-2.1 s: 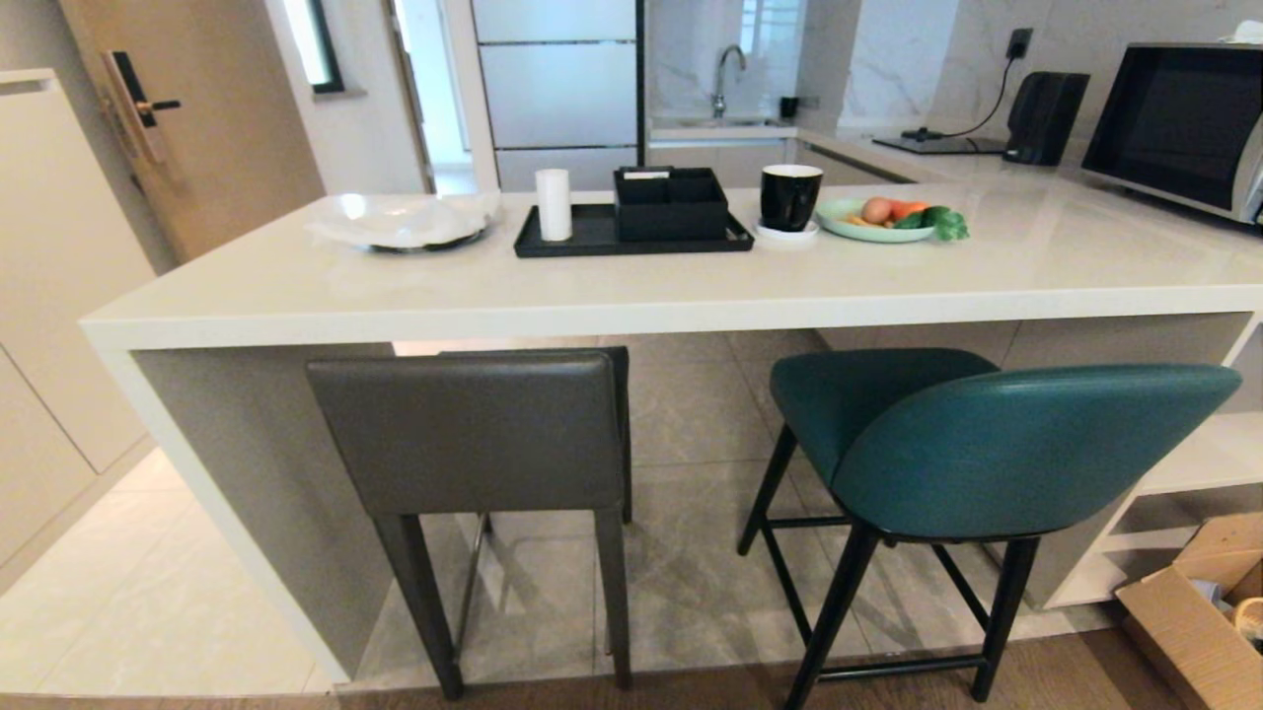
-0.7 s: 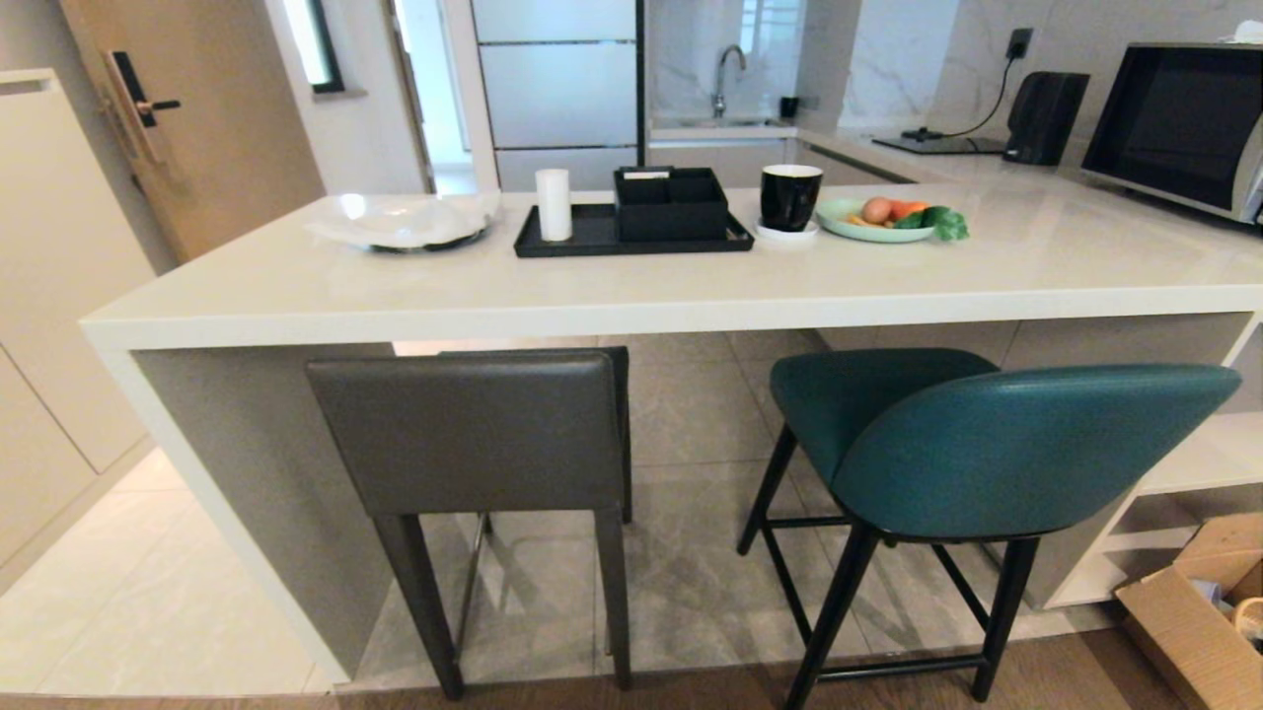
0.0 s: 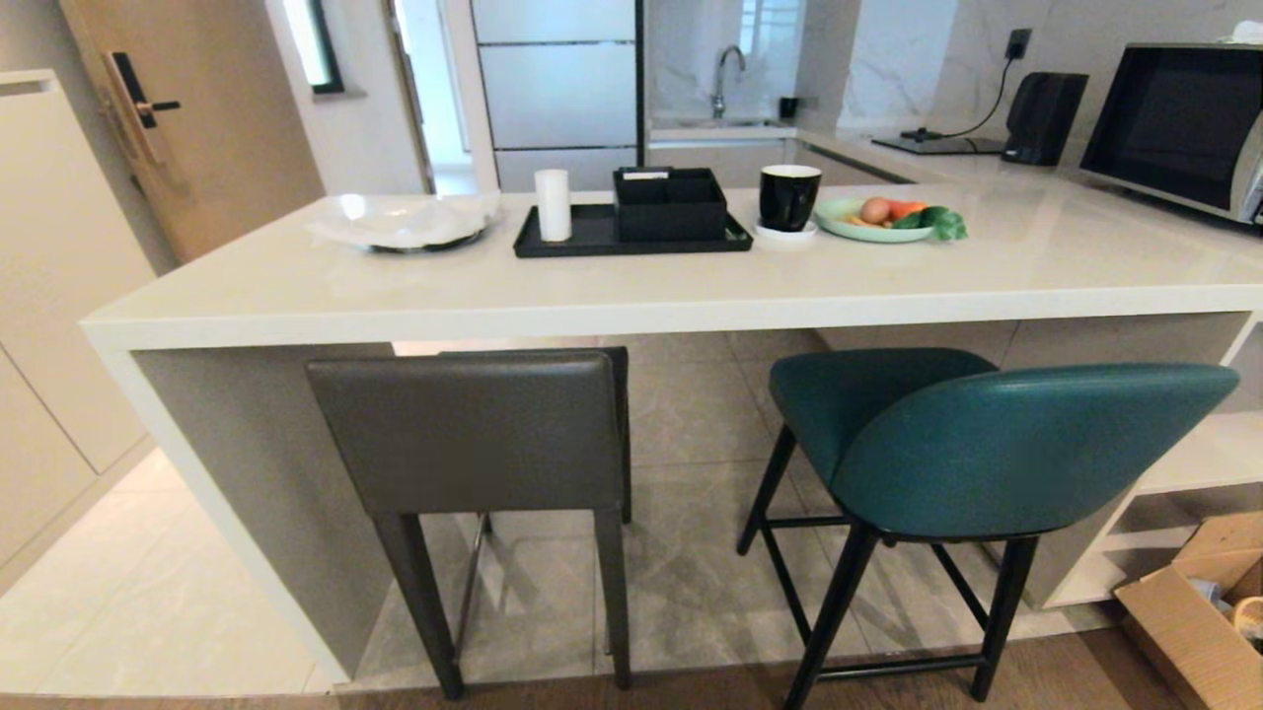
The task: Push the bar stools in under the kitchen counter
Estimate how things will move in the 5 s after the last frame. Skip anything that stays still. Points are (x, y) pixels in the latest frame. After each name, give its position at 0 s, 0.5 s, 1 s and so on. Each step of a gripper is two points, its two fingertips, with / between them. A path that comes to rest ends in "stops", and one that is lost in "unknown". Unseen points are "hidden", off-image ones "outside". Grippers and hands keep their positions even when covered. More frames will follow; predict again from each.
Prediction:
grey leather bar stool: (481, 473) (537, 473) (608, 473) (628, 475) (632, 503) (634, 545) (634, 529) (634, 492) (634, 469) stops

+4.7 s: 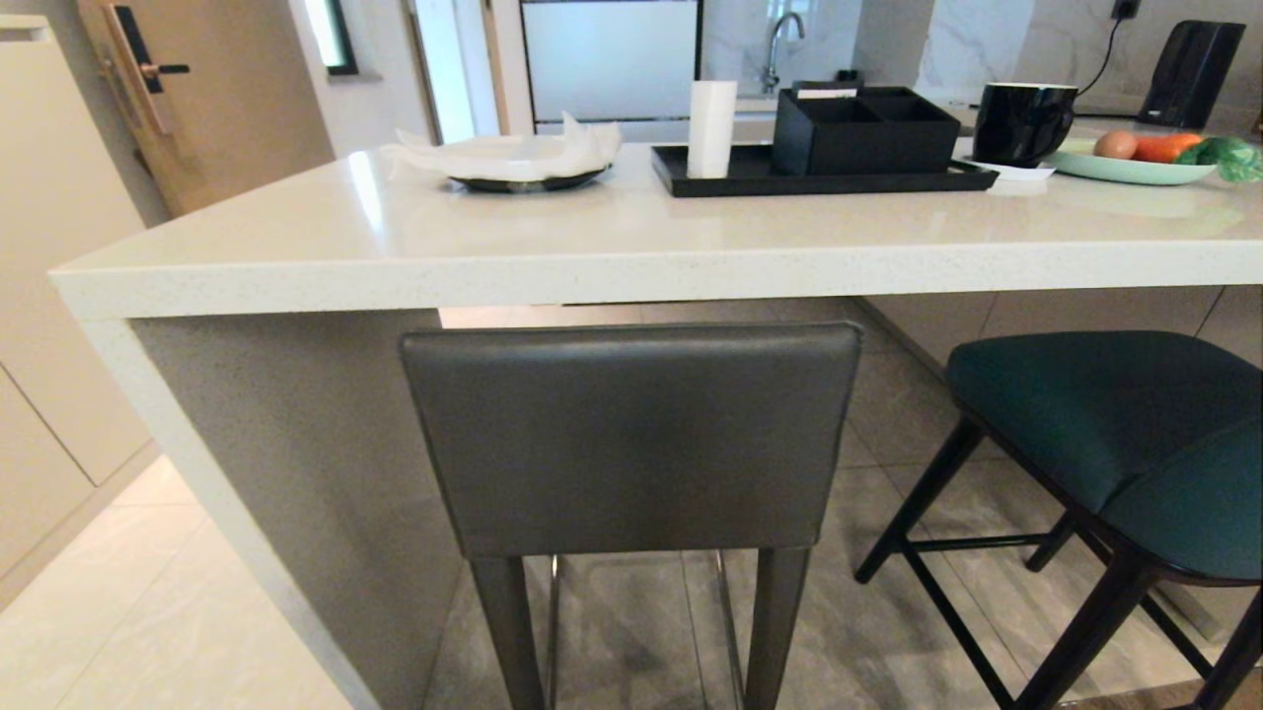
robot's left gripper: outside (25, 699)/(30, 701) (227, 520)/(230, 521) (349, 460)/(352, 460) (370, 486)/(404, 496) (351, 476)/(380, 508) (390, 435)/(406, 477) (408, 406)/(425, 445) (412, 426)/(417, 473) (441, 427)/(441, 480) (467, 428)/(467, 484)
robot's right gripper: outside outside (1197, 560)/(1199, 560) (1077, 483)/(1079, 483) (1027, 469)/(1065, 466) (953, 476)/(976, 442) (903, 464)/(912, 417) (846, 441)/(856, 395) (801, 447)/(811, 398) (779, 444)/(793, 397) (763, 449)/(779, 400)

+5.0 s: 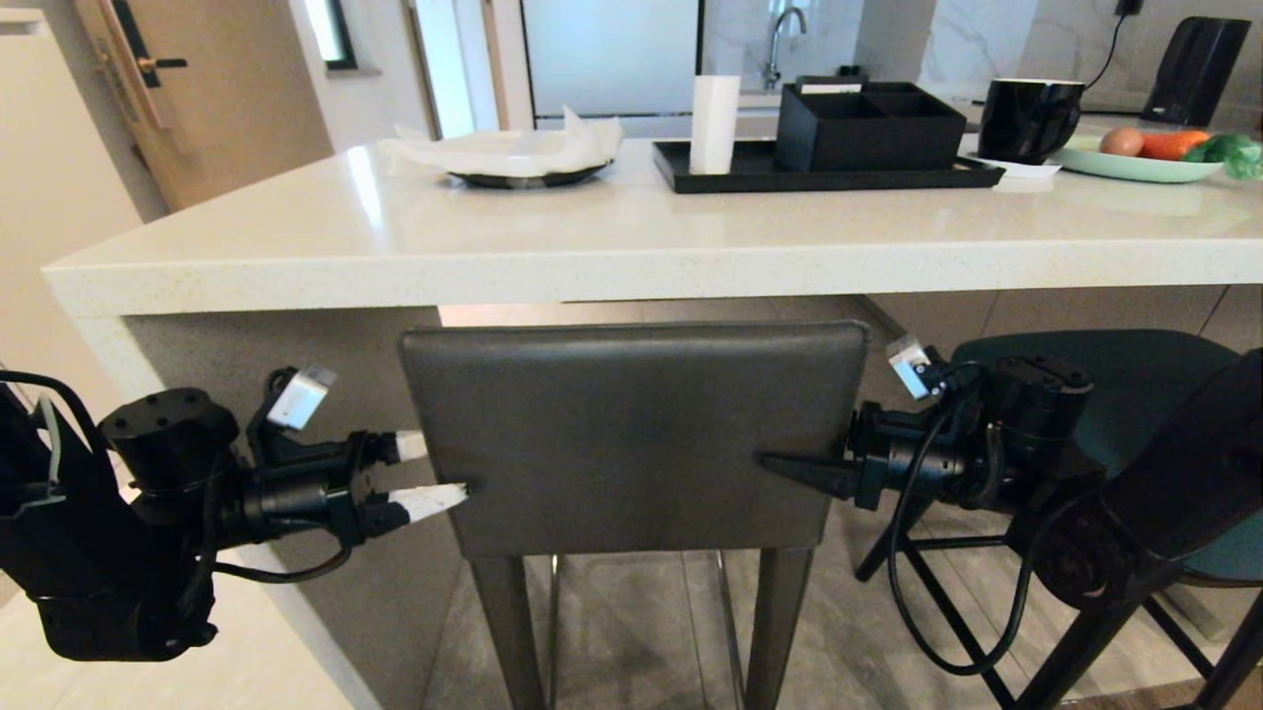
robot's left gripper: (467, 428)/(467, 484) (496, 433)/(496, 492) (493, 431)/(494, 492) (485, 434)/(486, 499) (481, 435)/(482, 502) (477, 427)/(486, 490) (427, 430)/(438, 483) (319, 469)/(343, 512) (197, 403)/(291, 399) (102, 404)/(226, 385) outside/(45, 544)
robot's right gripper: (763, 449)/(779, 400) (759, 454)/(777, 405) (758, 451)/(777, 403) (765, 460)/(783, 408) (771, 460)/(788, 406) (775, 458)/(791, 404) (823, 457)/(838, 406) (943, 455)/(973, 419) (1066, 370)/(1167, 373) (1238, 398)/outside outside

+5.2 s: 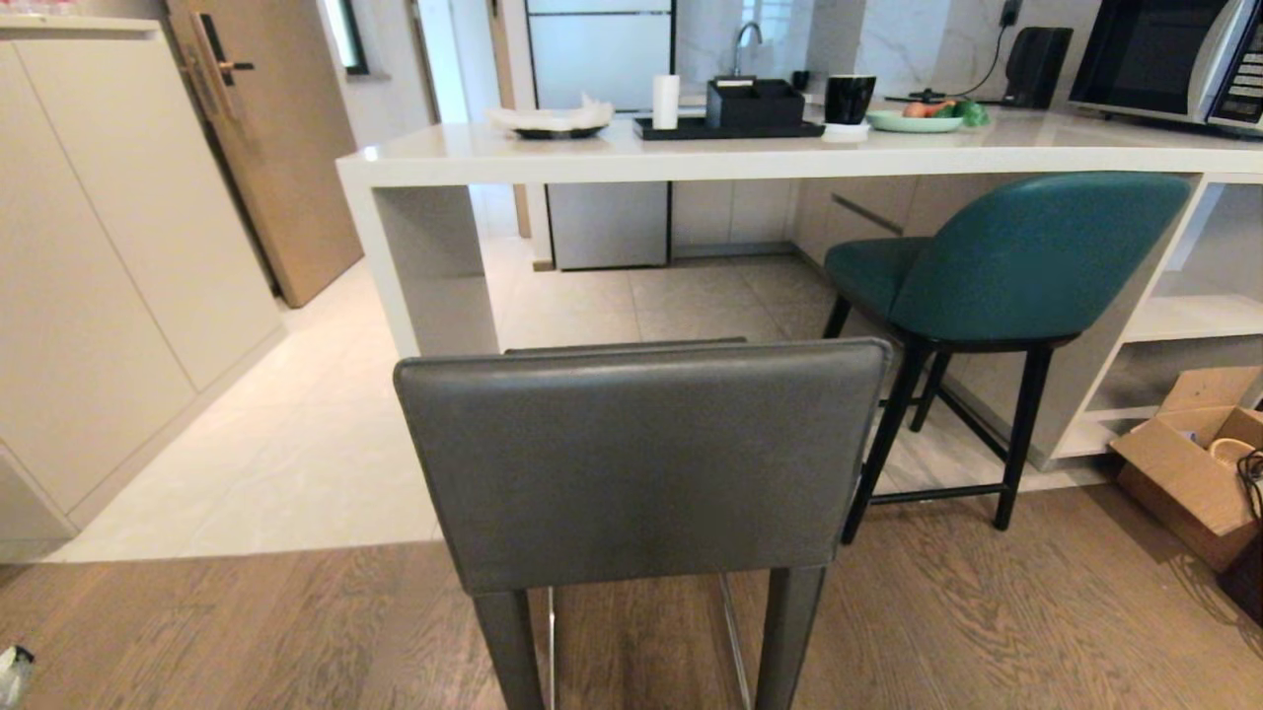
grey leather bar stool: (643, 489) (643, 489) (643, 489) (643, 489) (643, 489) (619, 489) (548, 489) (450, 489) (367, 489) (286, 489) (235, 489)
robot's left gripper: outside/(28, 635) outside outside outside stops

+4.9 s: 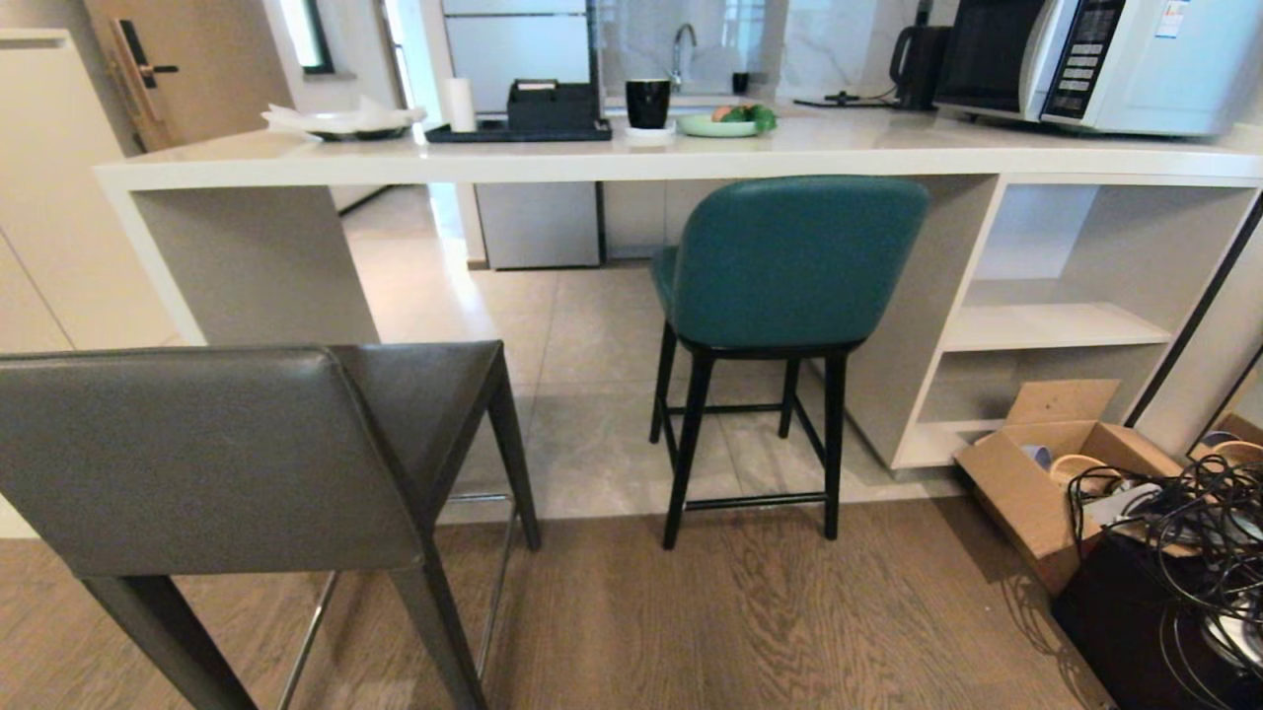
grey leather bar stool: (245, 489) (208, 489) (193, 507) (179, 526) (167, 545) (160, 560) (147, 560) (131, 563) (116, 573) (102, 584) (84, 615)

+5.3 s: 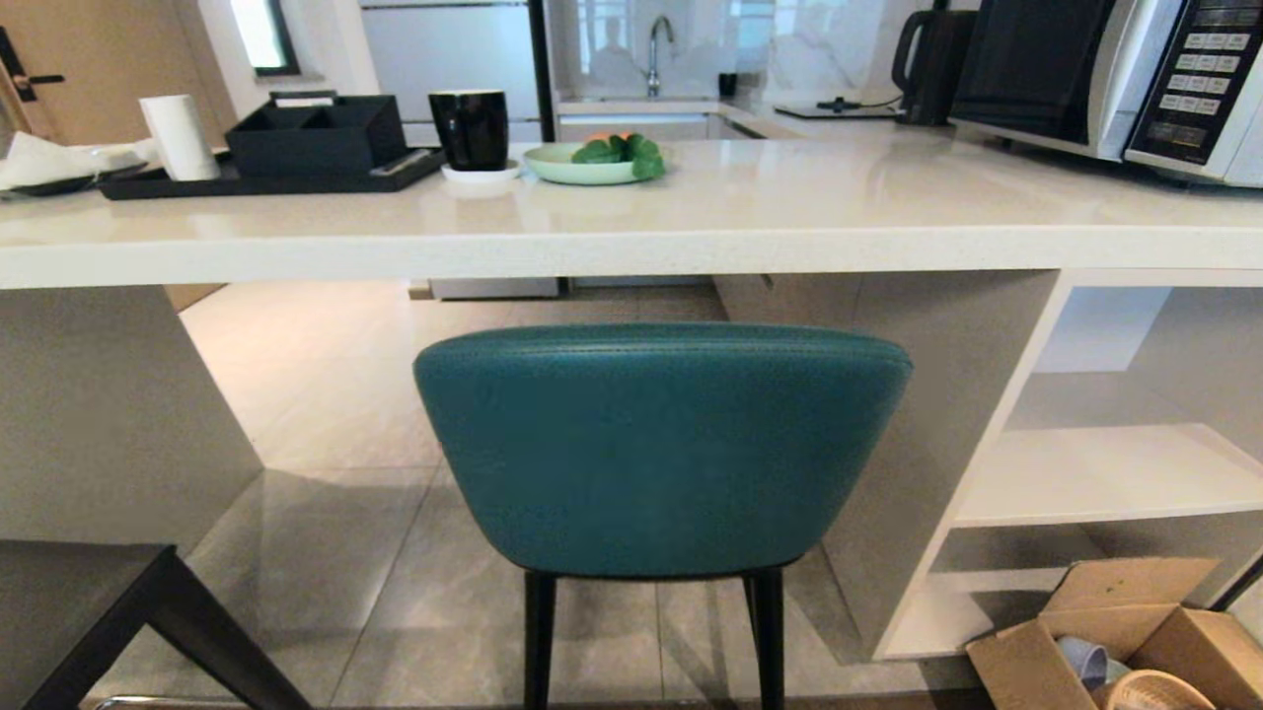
grey leather bar stool: (75, 635) (68, 664) (72, 672) (79, 680) (81, 685) (83, 690) hidden hidden hidden hidden hidden
robot's left gripper: outside outside outside outside outside outside outside (257, 559)/(260, 560) (357, 504)/(359, 505) (398, 513)/(401, 514) (418, 476)/(420, 476)
robot's right gripper: outside outside outside outside outside outside outside (1111, 557)/(1112, 557) (947, 589)/(949, 589) (917, 555)/(919, 555) (894, 540)/(896, 540)

